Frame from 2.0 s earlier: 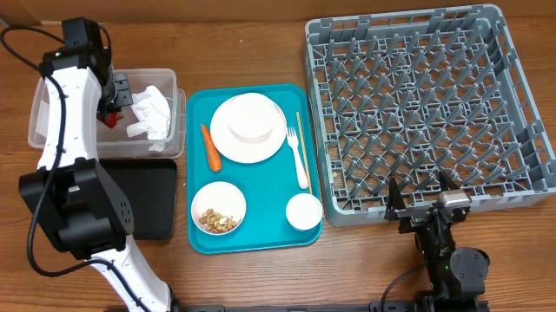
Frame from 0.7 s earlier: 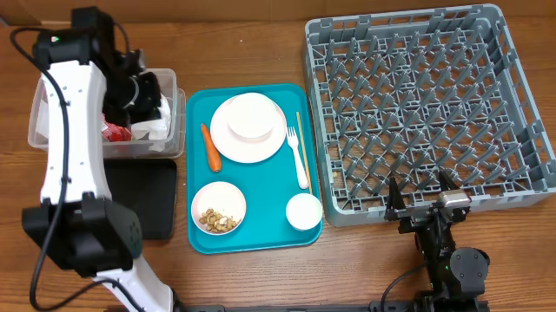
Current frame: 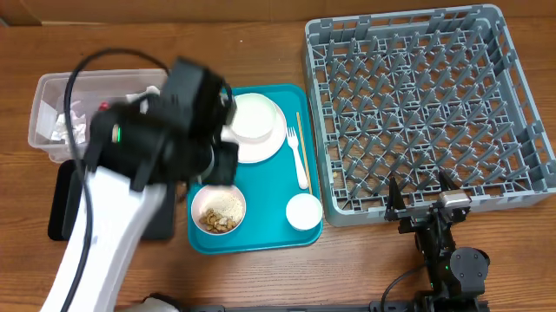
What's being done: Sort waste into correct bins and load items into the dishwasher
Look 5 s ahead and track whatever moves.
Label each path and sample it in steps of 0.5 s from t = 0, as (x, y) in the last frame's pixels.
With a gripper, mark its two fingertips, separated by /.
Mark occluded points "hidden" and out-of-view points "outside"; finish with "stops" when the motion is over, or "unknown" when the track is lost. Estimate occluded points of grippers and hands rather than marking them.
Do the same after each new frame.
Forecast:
robot's left gripper: (223, 168)/(223, 168) (238, 186)/(252, 187) (256, 190)/(259, 190) (250, 198)/(258, 198) (242, 200)/(254, 200) (236, 201)/(250, 200) (238, 207)/(250, 205) (239, 206)/(250, 205) (239, 207)/(250, 206) (243, 208)/(247, 207) (244, 210)/(244, 210)

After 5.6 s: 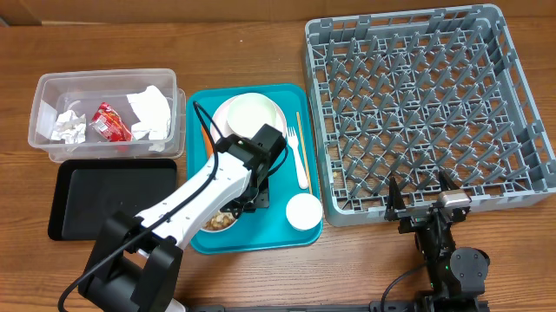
pink bowl: (215, 205) (205, 192) (167, 182) (125, 178) (105, 179) (104, 179) (121, 164) (134, 172) (114, 180) (120, 174) (119, 170)
rice and peanut scraps: (217, 212) (207, 199) (168, 190) (126, 184) (105, 185) (103, 186) (119, 174) (129, 187) (107, 216) (116, 214) (120, 212)
robot's left gripper: (241, 207)/(241, 207) (240, 200)/(241, 200) (186, 174)/(186, 174) (141, 163)/(141, 163) (117, 160)/(118, 160) (112, 164)/(112, 164) (131, 152)/(131, 152) (138, 166)/(138, 166) (116, 175)/(116, 175) (119, 169)/(119, 169) (118, 167)/(118, 167)

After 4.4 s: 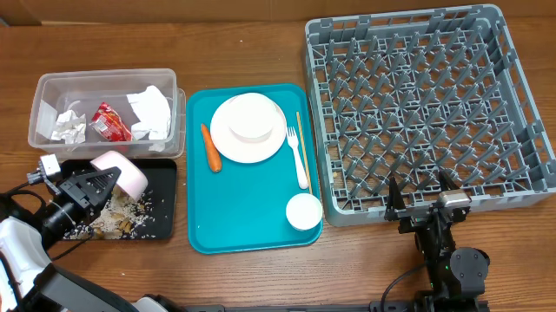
pink bowl: (120, 175) (118, 170) (121, 172) (120, 171) (124, 176) (159, 166) (203, 161) (239, 175) (246, 188) stops
robot's left gripper: (119, 170)/(119, 170) (117, 166)/(117, 166) (118, 167)/(118, 167) (119, 168)/(119, 167) (122, 171)/(122, 171) (153, 149)/(153, 149) (229, 159)/(229, 159) (264, 179)/(264, 179) (261, 190)/(265, 191) (258, 188)/(260, 188) (221, 145)/(240, 144)

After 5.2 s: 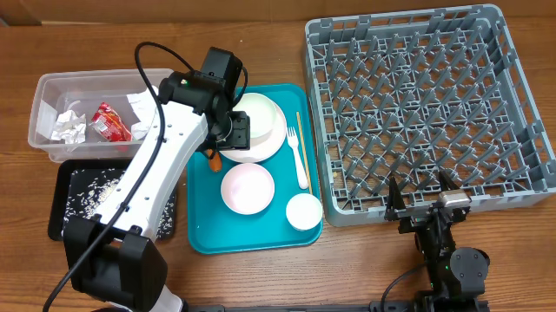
robot's left gripper: (215, 144)/(243, 143) (210, 145)/(235, 140) (211, 160)/(230, 153) (203, 161)/(222, 155) (202, 161)/(222, 156) (200, 168)/(219, 164) (201, 161)/(219, 158) stops

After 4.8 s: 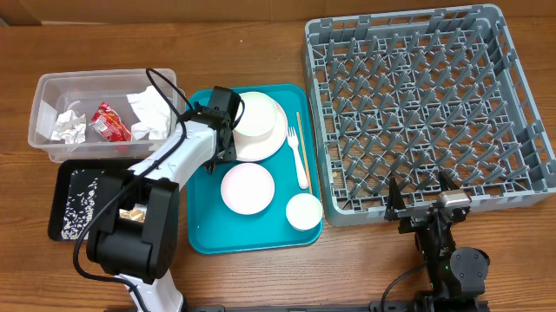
orange carrot: hidden hidden hidden (208, 146) hidden hidden hidden hidden (119, 194) (123, 196) (122, 191)
robot's left gripper: (202, 156)/(216, 154) (203, 158)/(215, 156) (202, 160)/(213, 158) (200, 162)/(210, 161) (199, 147)/(210, 145) (179, 160)/(189, 155) (118, 174)/(125, 165) (104, 199)/(109, 189) (125, 202)/(129, 193) (129, 204)/(132, 195) (127, 201)/(131, 185)

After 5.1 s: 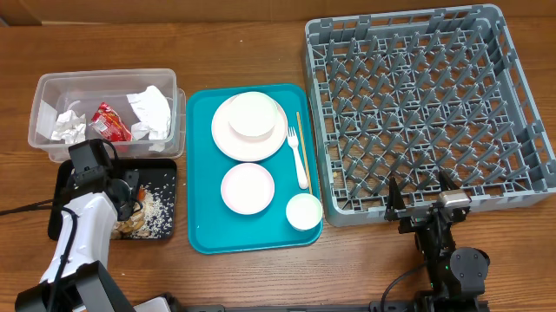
orange carrot: (122, 190) (129, 172) hidden hidden (122, 172) stops
robot's left gripper: (126, 201)/(131, 184) (142, 181)/(146, 171) (172, 165)/(176, 159) (208, 159)/(215, 156) (216, 170)/(236, 167) (209, 179)/(238, 175) (211, 176)/(239, 172) (210, 174)/(243, 169) (210, 177)/(238, 173) (212, 172)/(212, 172) (210, 177)/(210, 177)
robot's right gripper: (391, 180)/(439, 174) (391, 180)/(439, 174) (391, 180)/(439, 174) (391, 180)/(439, 174) (391, 180)/(439, 174) (391, 180)/(439, 174) (377, 185)/(421, 171) (395, 185)/(442, 176) (378, 155)/(418, 157) (357, 172)/(363, 172) (332, 177)/(334, 177)

